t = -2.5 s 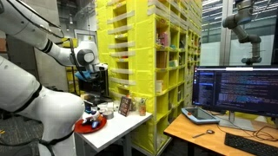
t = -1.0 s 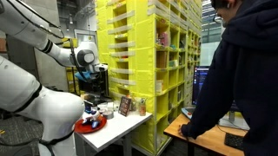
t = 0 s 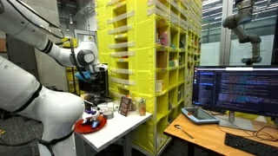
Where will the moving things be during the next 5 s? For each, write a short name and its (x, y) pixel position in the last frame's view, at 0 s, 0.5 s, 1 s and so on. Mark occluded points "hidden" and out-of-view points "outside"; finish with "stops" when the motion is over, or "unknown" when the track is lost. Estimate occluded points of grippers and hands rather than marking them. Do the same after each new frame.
metal spoon: (183, 131) (183, 131) (183, 131) (181, 131) (165, 127) (157, 127) stops

